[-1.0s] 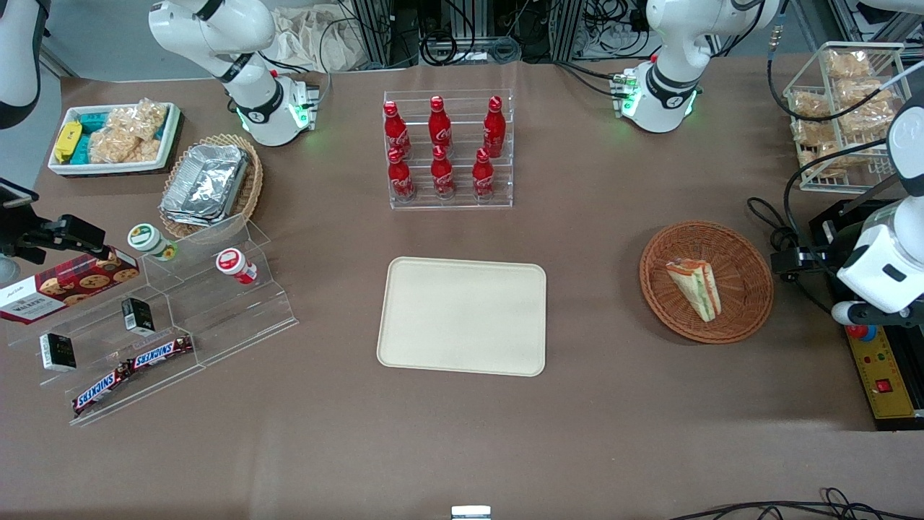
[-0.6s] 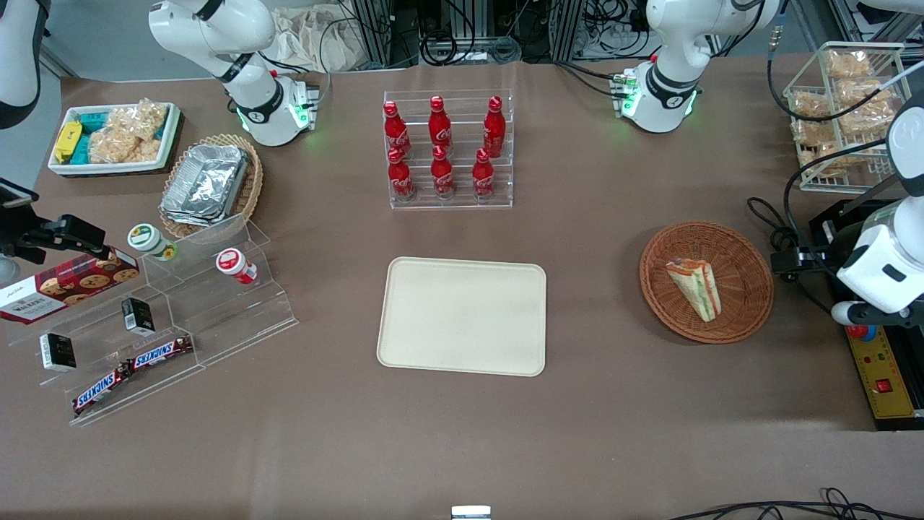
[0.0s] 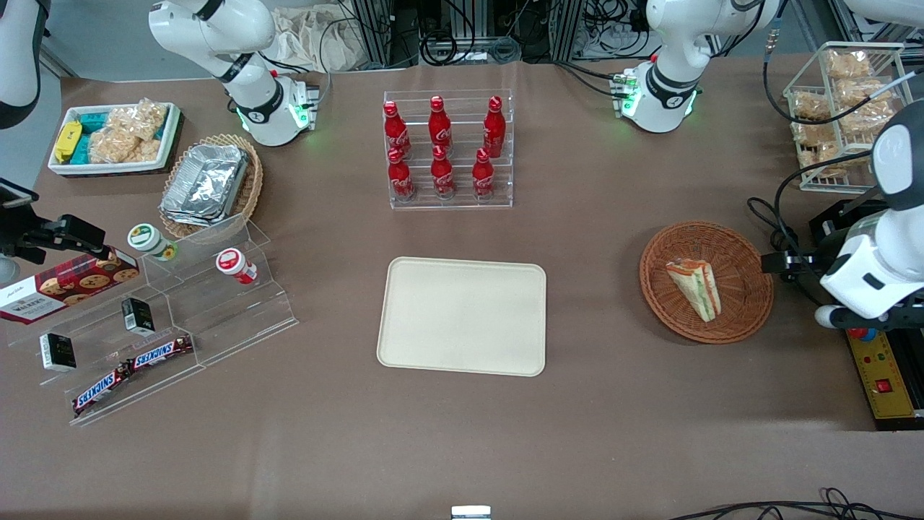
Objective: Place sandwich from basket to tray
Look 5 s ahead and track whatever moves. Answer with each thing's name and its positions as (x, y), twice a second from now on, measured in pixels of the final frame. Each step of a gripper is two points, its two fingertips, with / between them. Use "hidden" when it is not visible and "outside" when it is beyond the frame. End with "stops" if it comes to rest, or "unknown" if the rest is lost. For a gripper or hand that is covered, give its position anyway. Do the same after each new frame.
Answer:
wrapped triangular sandwich: (696, 287) (696, 287) (696, 287) (696, 287) (696, 287) (696, 286) (705, 284) (686, 275) (651, 267) hidden hidden
gripper: (766, 273)/(822, 271) (723, 276)/(771, 274) (699, 284)/(740, 276) (691, 290)/(729, 278) (686, 291)/(721, 278) (687, 290)/(711, 281) (699, 284)/(707, 281) (737, 266)/(746, 263) (630, 266)/(640, 265) (564, 290)/(572, 290) (532, 305)/(539, 305)

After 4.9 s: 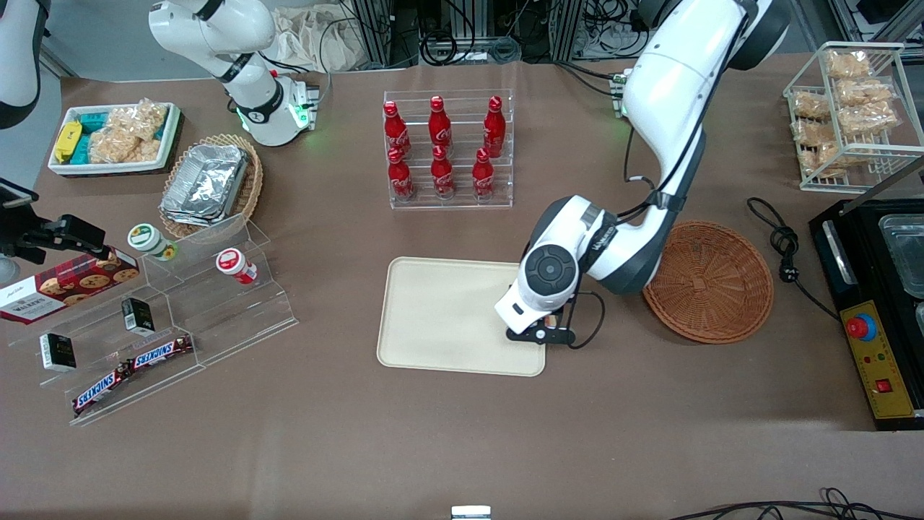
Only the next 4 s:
gripper: (536, 302)/(543, 303) (517, 306)/(525, 307) (506, 301)/(538, 301) (521, 309)/(564, 307) (609, 294)/(658, 290) (718, 277)/(772, 268) (740, 264)/(796, 259) stops

